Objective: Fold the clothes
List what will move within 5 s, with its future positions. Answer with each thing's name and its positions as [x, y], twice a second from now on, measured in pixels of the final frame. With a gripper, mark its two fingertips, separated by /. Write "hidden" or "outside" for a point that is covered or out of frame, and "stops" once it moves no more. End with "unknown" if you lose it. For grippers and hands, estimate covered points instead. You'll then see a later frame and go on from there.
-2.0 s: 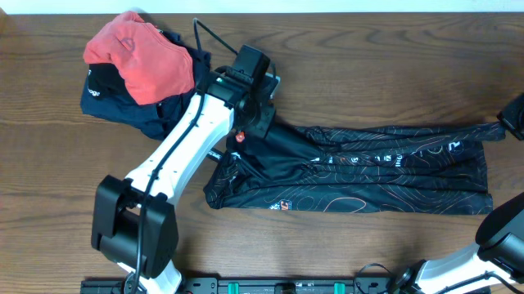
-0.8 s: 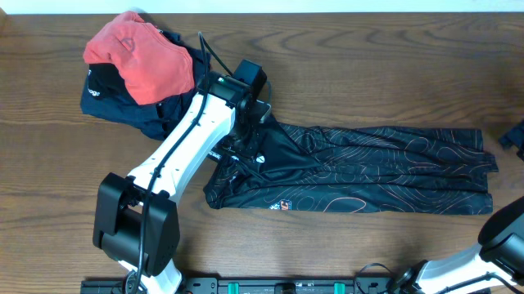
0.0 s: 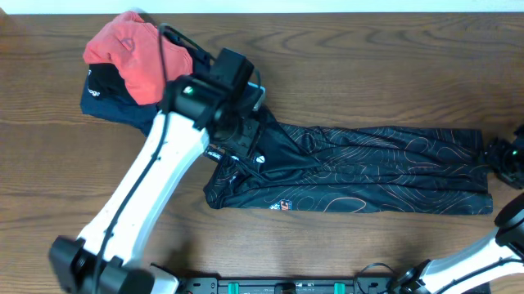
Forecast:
black patterned jersey: [349, 170] [349, 170] [342, 169] [334, 168] [327, 168] [322, 168] [321, 168] stops
robot's right gripper: [476, 159]/[498, 175] [476, 174]/[479, 176] [483, 169]/[483, 169] [463, 154]/[463, 154] [436, 161]/[436, 161] [404, 144]/[434, 152] [427, 164]/[443, 175] [408, 167]/[424, 178] [407, 158]/[422, 165] [410, 157]/[425, 164] [408, 173]/[409, 174]

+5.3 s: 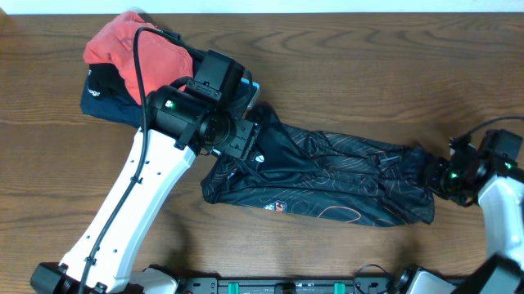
robot's right gripper: [420, 178]/[422, 179] [428, 185]/[430, 186] [403, 210]/[403, 210] [403, 214]/[403, 214] [409, 163]/[425, 178] [418, 169]/[431, 181] [409, 154]/[410, 156] [406, 137]/[416, 148] [420, 168]/[436, 190] [416, 178]/[431, 194] [415, 182]/[416, 183]

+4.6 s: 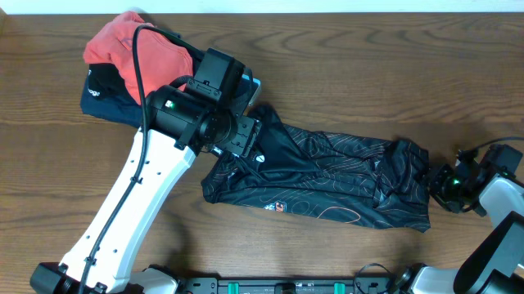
black patterned jersey: [317, 173] [318, 172] [348, 167] [339, 169] [332, 170] [332, 170] [332, 170] [332, 170] [314, 171] stops
robot's left gripper: [225, 126]/[253, 139] [225, 126]/[253, 139] [218, 123]/[246, 134] [214, 120]/[242, 131] [214, 120]/[242, 131] [214, 120]/[242, 131] [214, 120]/[242, 131] [212, 127]/[241, 137] [212, 127]/[242, 134] [235, 144]/[260, 148] [248, 156]/[269, 161]
robot's right gripper: [417, 177]/[429, 190] [418, 177]/[418, 177] [451, 157]/[451, 157] [405, 161]/[405, 161] [375, 157]/[390, 159] [405, 157]/[406, 157] [371, 112]/[371, 112] [379, 176]/[379, 176] [351, 189]/[351, 189] [376, 171]/[381, 174] [384, 178]/[388, 180]

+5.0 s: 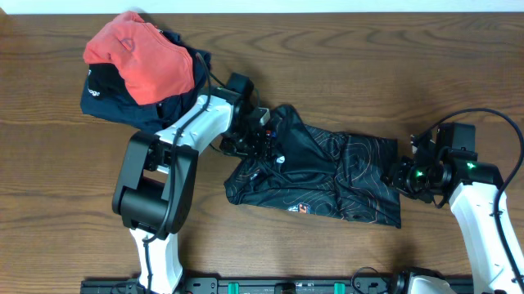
black patterned jersey: [314, 171] [314, 171] [314, 171] [315, 172] [318, 173] [290, 167] [314, 175] [324, 179] [332, 182] stops
robot's left gripper: [248, 156]/[269, 161] [247, 154]/[270, 158] [242, 147]/[267, 150] [255, 151]/[276, 153] [273, 169]/[274, 169] [246, 150]/[247, 150] [310, 159]/[311, 159] [337, 165]/[357, 168] [300, 157]/[329, 162] [276, 161]/[308, 168] [295, 176]/[319, 190]
robot's right gripper: [384, 178]/[388, 180] [384, 179]/[388, 181] [384, 179]/[388, 181] [384, 179]/[388, 181] [384, 180]/[388, 182] [393, 173]/[397, 175] [393, 173]/[397, 175] [393, 173]/[397, 175] [388, 171]/[397, 176] [381, 166]/[390, 170] [381, 167]/[389, 171]

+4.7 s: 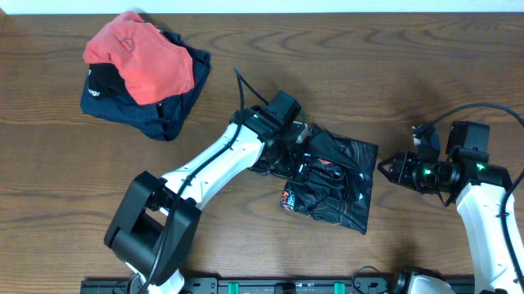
robot's left gripper: [279, 170]/[309, 180] [303, 182]/[318, 193] [317, 193]/[318, 193] [350, 238]/[357, 247] [303, 187]/[325, 201] [278, 162]/[303, 170] [307, 162]/[307, 162] [351, 132]/[352, 132] [366, 144]/[376, 149] [320, 146]/[340, 150] [270, 160]/[291, 165]
robot's right gripper: [381, 167]/[390, 170] [380, 169]/[389, 172] [380, 170]/[389, 173] [380, 170]/[389, 173] [380, 170]/[389, 174] [380, 170]/[389, 174] [381, 171]/[390, 174] [381, 169]/[390, 173] [381, 169]/[390, 172] [371, 167]/[384, 170] [347, 177]/[347, 177]

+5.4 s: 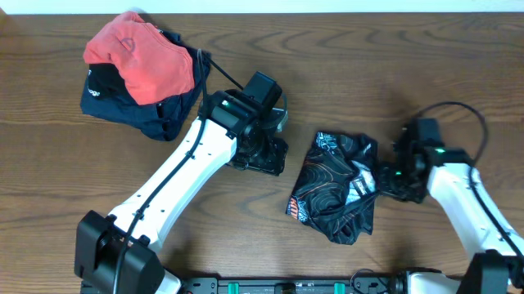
robot's left gripper: [261, 164]/[282, 170] [256, 163]/[278, 169] [253, 163]/[276, 170] [250, 161]/[272, 169] [249, 160]/[273, 169] [245, 158]/[273, 169] stops
robot's right gripper: [378, 189]/[384, 191] [360, 195]/[371, 198] [334, 211]/[349, 208] [349, 226]/[349, 226] [375, 209]/[378, 210] [333, 227]/[350, 225] [360, 236]/[360, 236] [368, 224]/[382, 230] [361, 178]/[378, 187] [353, 155]/[360, 161] [374, 150]/[375, 150]

